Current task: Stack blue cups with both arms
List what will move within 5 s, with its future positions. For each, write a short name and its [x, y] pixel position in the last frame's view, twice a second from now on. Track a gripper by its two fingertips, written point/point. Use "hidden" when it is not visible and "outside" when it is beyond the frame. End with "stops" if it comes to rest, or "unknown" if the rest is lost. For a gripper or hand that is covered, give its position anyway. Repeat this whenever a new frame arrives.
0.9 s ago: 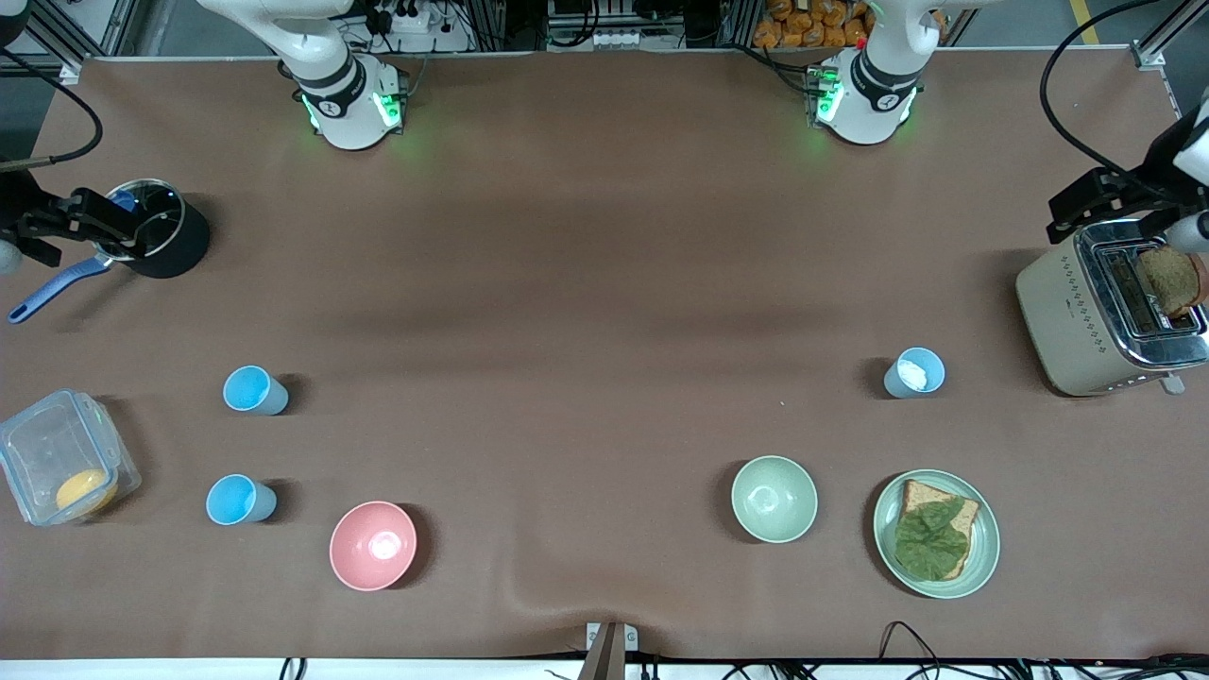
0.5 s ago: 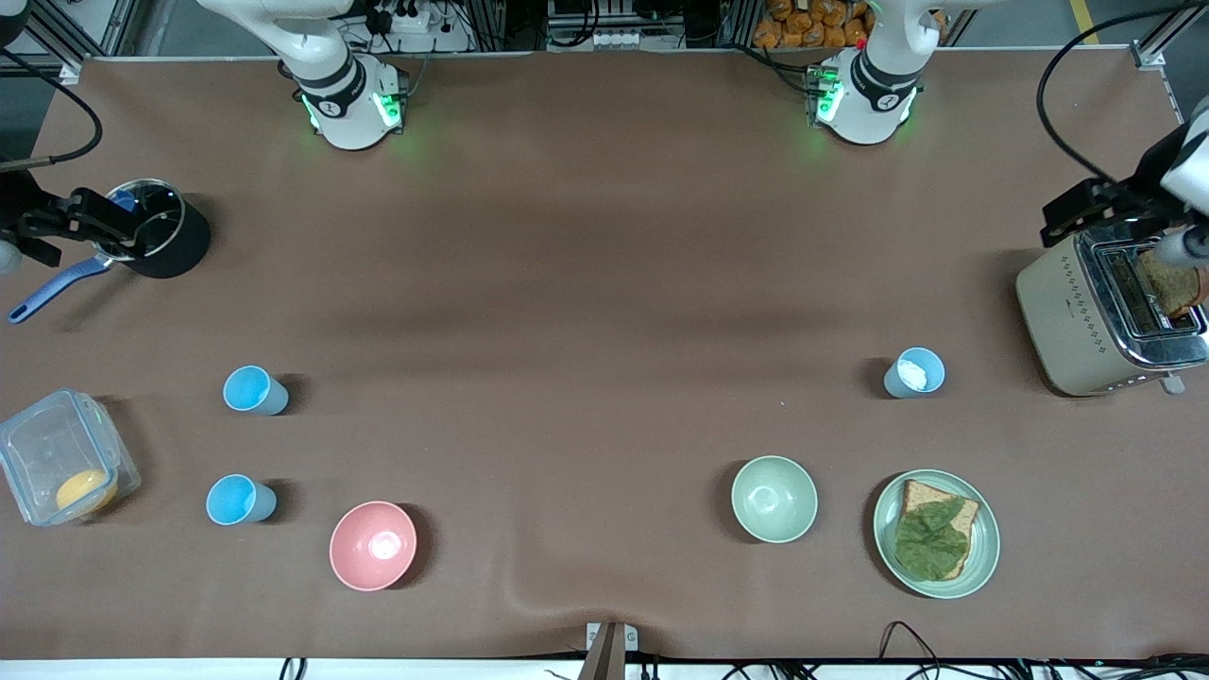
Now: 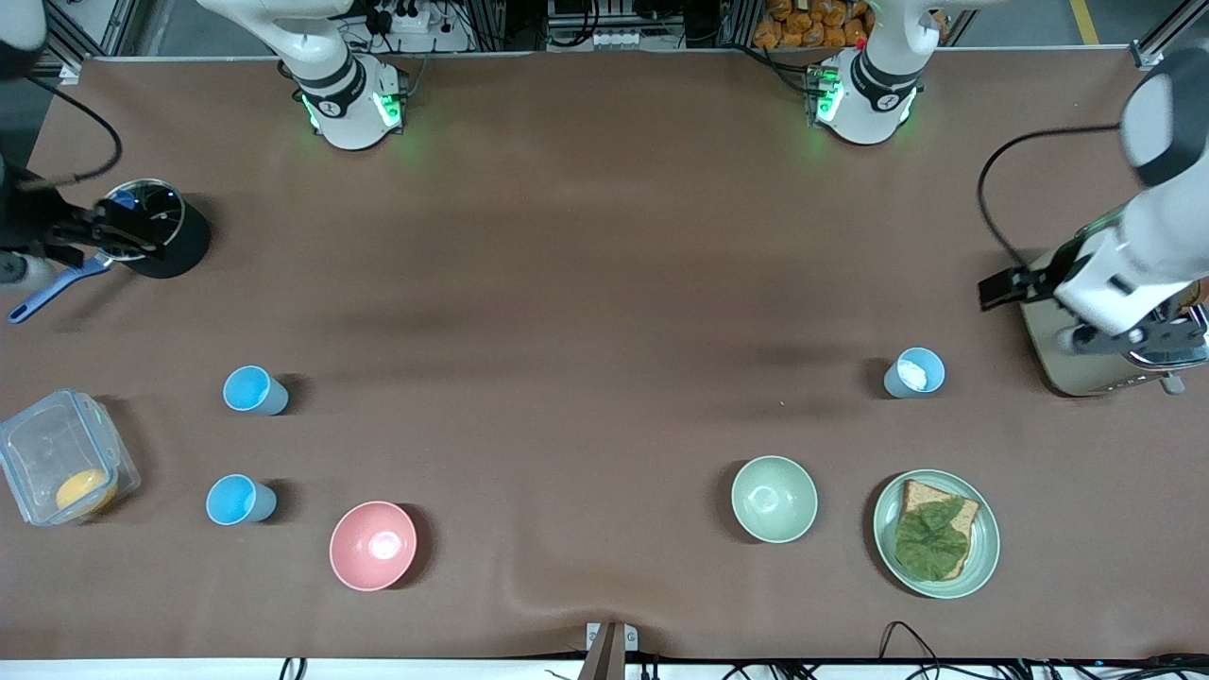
blue cup: [255, 391] [255, 391] [255, 391] [255, 391] [255, 391] [255, 391] [256, 391] [256, 392] [243, 386] [215, 361] [191, 335]
pale blue cup with white inside: [914, 372] [914, 372] [914, 372] [914, 372] [914, 372] [914, 372] [909, 373] [853, 371] [715, 342] [619, 324] [571, 317]
robot's left gripper: [984, 307]/[1053, 303] [930, 346]/[987, 342] [926, 361]/[979, 356] [914, 368]/[966, 363] [904, 372]/[954, 368] [915, 372]/[957, 368] [927, 372]/[931, 371] [878, 380]/[880, 380] [736, 349]/[737, 349] [618, 302]/[620, 301] [586, 313]/[588, 312]
robot's right gripper: [88, 262]/[162, 255] [128, 291]/[196, 284] [194, 356]/[248, 354] [195, 382]/[247, 380] [203, 385]/[252, 384] [216, 392]/[260, 391] [241, 392]/[249, 392] [243, 395]/[244, 395] [231, 392]/[232, 392] [195, 363]/[197, 363] [173, 336]/[175, 336]

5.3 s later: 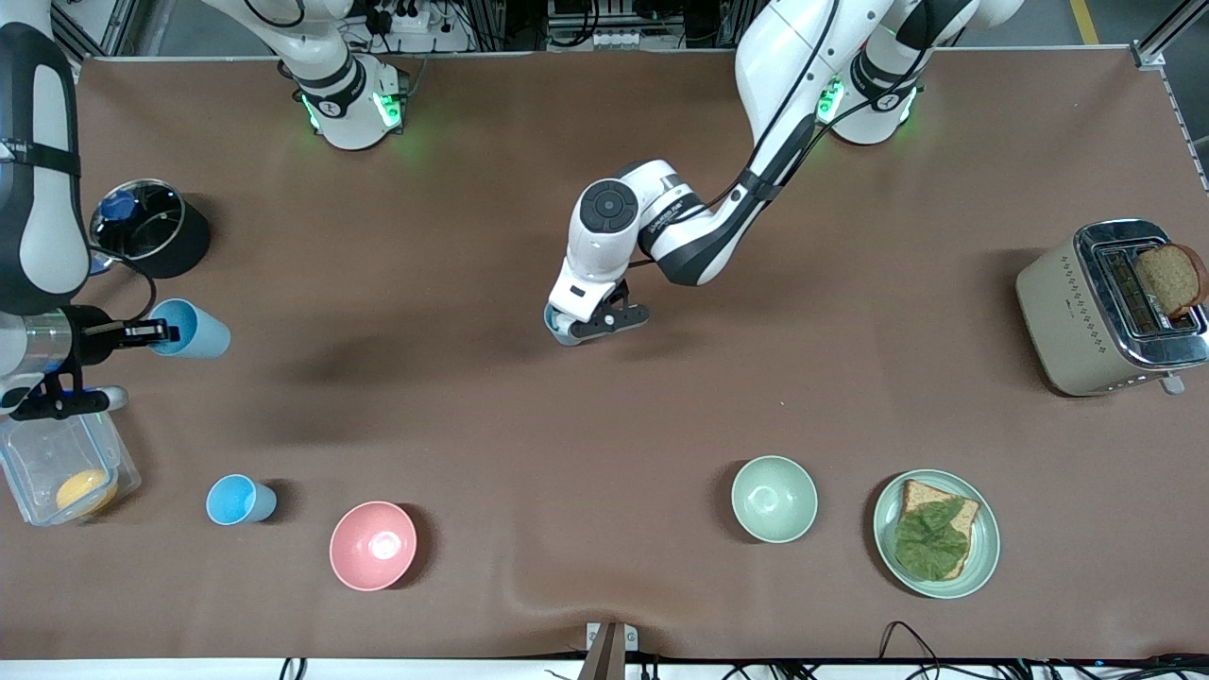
blue cup: [189, 329] [219, 320] [249, 311] [301, 313] [379, 327] [474, 333] [554, 323] [569, 313] stops
robot's left gripper: [582, 314]/[586, 313] [565, 332]/[603, 320] [696, 370]/[754, 349] [884, 373]/[952, 359] [921, 305]/[999, 296] [959, 276]/[1041, 270] [993, 274]/[1075, 267] [997, 262]/[1080, 254] stops
robot's right gripper: [173, 334]/[175, 333] [175, 329]/[177, 329] [192, 314]/[194, 313] [309, 315]/[312, 315] [353, 322]/[355, 323] [464, 321]/[466, 322] [544, 312]/[546, 313] [559, 295]/[560, 297] [554, 289]/[555, 291] [530, 298]/[549, 321] [346, 317]/[397, 350]

